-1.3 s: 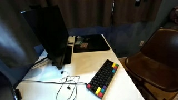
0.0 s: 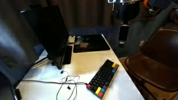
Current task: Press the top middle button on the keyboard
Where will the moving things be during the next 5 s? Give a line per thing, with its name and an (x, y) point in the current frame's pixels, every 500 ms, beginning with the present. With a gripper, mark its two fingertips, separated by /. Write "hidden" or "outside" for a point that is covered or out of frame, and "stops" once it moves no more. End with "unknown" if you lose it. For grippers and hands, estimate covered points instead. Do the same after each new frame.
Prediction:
gripper: (122, 39)/(120, 47) (119, 39)/(118, 46) (110, 48)/(108, 56) (103, 61)/(101, 67) (100, 67)/(99, 68) (98, 68)/(98, 68) (98, 69)/(98, 69) (98, 71)/(98, 71) stops

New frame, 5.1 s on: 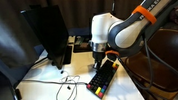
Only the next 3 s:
gripper: (98, 72)/(98, 72) (98, 72)/(98, 72) (96, 71)/(96, 71) (95, 66)/(93, 68) (98, 54)/(95, 61) (103, 39)/(101, 45) (112, 23)/(112, 28)

